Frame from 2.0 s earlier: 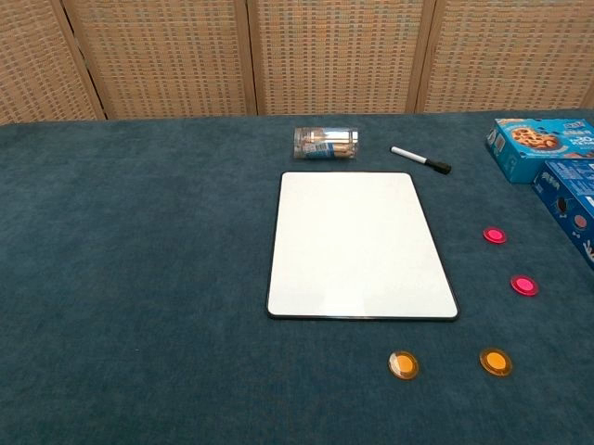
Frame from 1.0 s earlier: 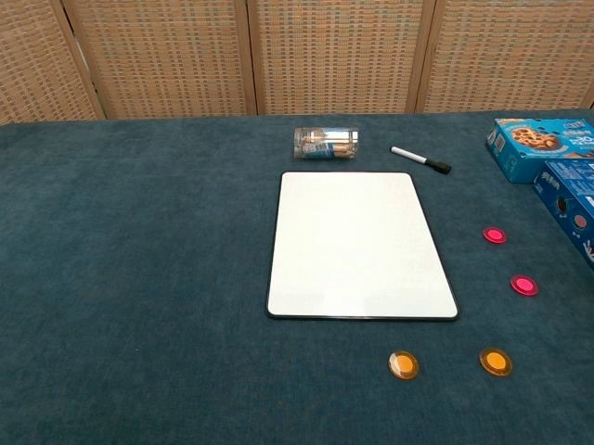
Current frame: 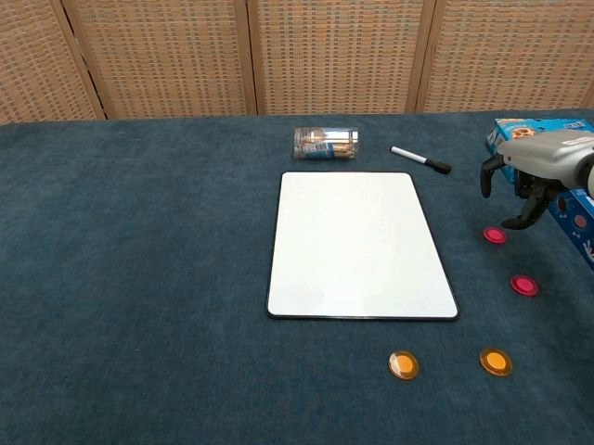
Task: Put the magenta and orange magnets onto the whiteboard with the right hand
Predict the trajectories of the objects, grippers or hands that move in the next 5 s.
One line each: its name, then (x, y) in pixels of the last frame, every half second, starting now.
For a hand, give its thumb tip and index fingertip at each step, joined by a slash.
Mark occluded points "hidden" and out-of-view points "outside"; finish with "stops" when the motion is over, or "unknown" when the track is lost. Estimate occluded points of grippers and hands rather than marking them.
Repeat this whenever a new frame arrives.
magenta magnet: (495, 235) (495, 235) (495, 235) (495, 237) (468, 226) (402, 193) (333, 204) (318, 231) stops
right robot hand: (504, 223)/(486, 195) (499, 232)/(484, 208) (502, 243)/(488, 220) (503, 248)/(492, 226) (477, 236)/(468, 216) (409, 204)/(403, 184) (340, 215)/(336, 197) (350, 222)/(330, 182) (512, 255)/(489, 224) (526, 284)/(505, 256) (526, 298)/(505, 270)

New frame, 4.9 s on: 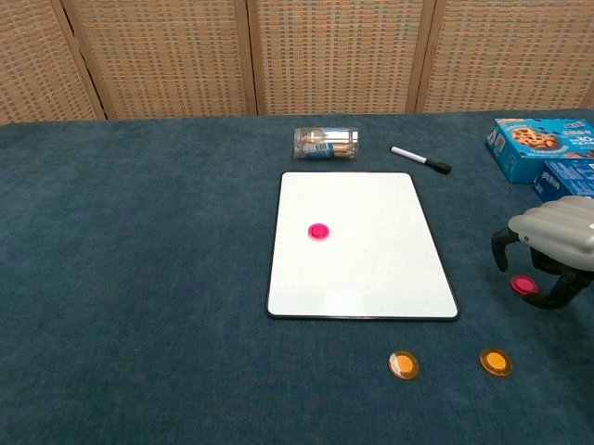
magenta magnet: (524, 286) (524, 286) (518, 286) (424, 211) (374, 216) (367, 222) stops
orange magnet: (496, 362) (496, 362) (496, 362) (496, 362) (496, 362) (496, 362) (496, 362) (496, 362) (496, 362) (499, 366) (484, 338)
right robot hand: (525, 298)/(504, 269) (527, 300)/(507, 273) (521, 300)/(508, 276) (424, 225)/(416, 202) (386, 209)/(373, 181) (410, 235)/(387, 200) (482, 325)/(445, 282) (516, 375)/(477, 331) (508, 380)/(475, 340) (510, 383)/(484, 348) (492, 354)/(474, 323)

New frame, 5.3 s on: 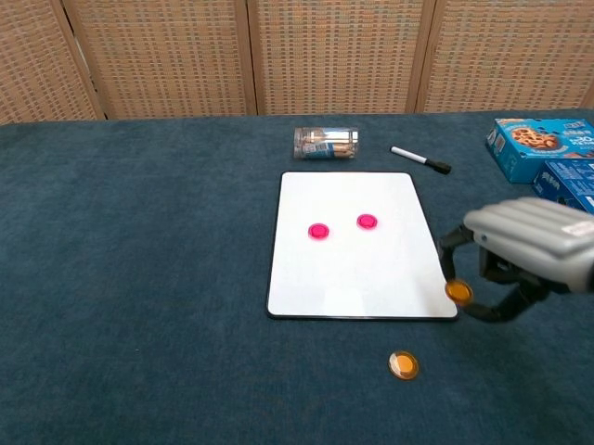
orange magnet: (459, 292) (392, 223) (381, 259) stops
orange magnet: (403, 364) (403, 364) (403, 364) (403, 364) (403, 364) (403, 364) (403, 364) (406, 367) (400, 352) (383, 321) (347, 265)
right robot hand: (465, 309)/(451, 278) (395, 236)/(388, 213) (391, 251)/(373, 218) (415, 319)/(388, 279) (413, 360)/(384, 318) (409, 379)/(381, 338) (412, 385)/(382, 345) (410, 388)/(389, 355) (401, 371)/(387, 340) (383, 339)/(371, 309) (343, 281)/(338, 255)

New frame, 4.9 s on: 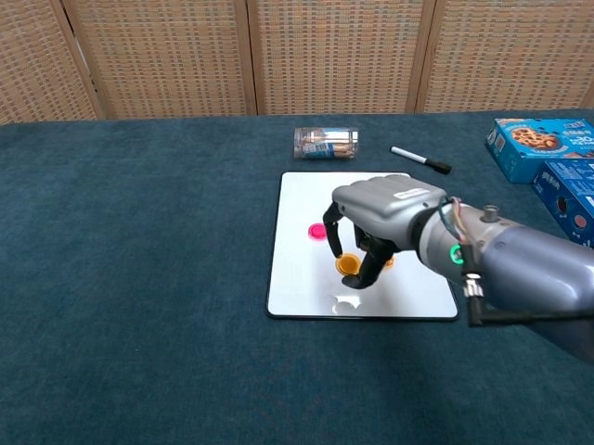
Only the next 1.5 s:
right robot hand: (344, 281)/(339, 255) (337, 279)/(333, 256) (340, 283)/(333, 258) (331, 267)/(317, 235)

